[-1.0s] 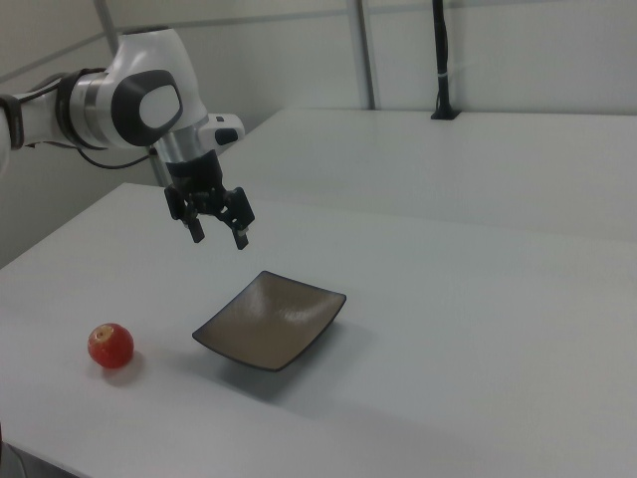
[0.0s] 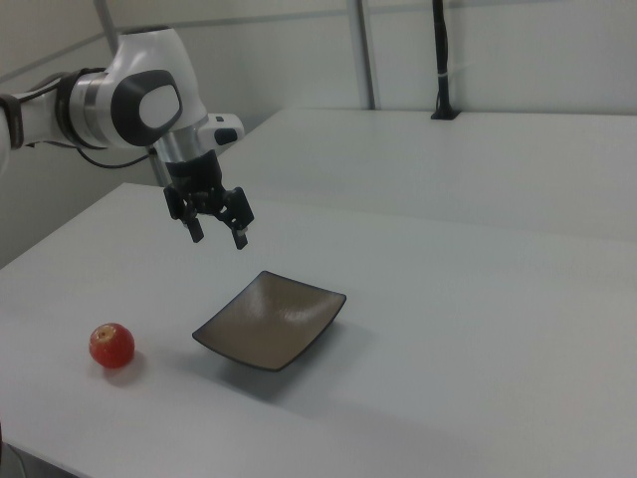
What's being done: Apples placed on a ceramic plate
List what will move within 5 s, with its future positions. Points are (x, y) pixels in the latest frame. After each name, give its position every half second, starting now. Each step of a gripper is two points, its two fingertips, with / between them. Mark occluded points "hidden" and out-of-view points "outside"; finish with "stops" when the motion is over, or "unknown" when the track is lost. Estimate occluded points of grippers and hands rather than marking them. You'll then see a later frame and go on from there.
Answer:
red apple: (111, 346) (111, 346) (111, 346) (111, 346) (111, 346) (116, 339) (122, 331) (129, 322) (183, 295) (214, 295) (245, 296)
gripper: (242, 247)/(203, 241) (217, 253)/(177, 246) (168, 273)/(129, 268) (127, 300)/(89, 296) (126, 326)/(87, 323) (126, 335)/(92, 334) (123, 336)/(97, 335) (139, 314)/(113, 312) (193, 287)/(170, 283) (241, 275)/(218, 269) (256, 283)/(232, 279)

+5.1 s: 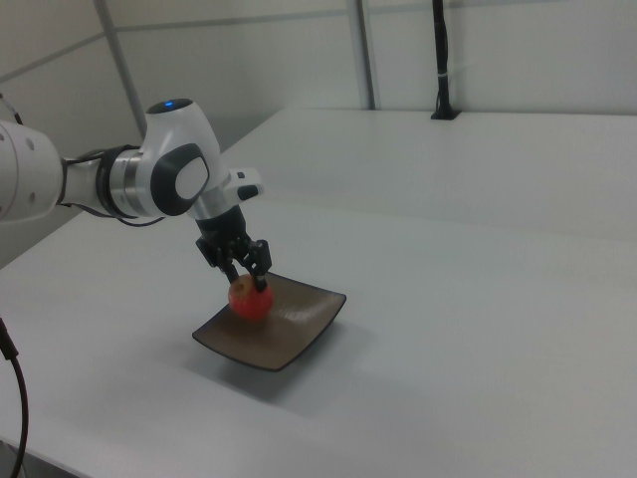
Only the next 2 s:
red apple: (251, 297) (262, 310) (268, 315) stops
gripper: (262, 288)/(237, 283) (282, 297)/(244, 291) (281, 290)/(243, 285) (259, 270)/(222, 263) (256, 246)/(220, 236)

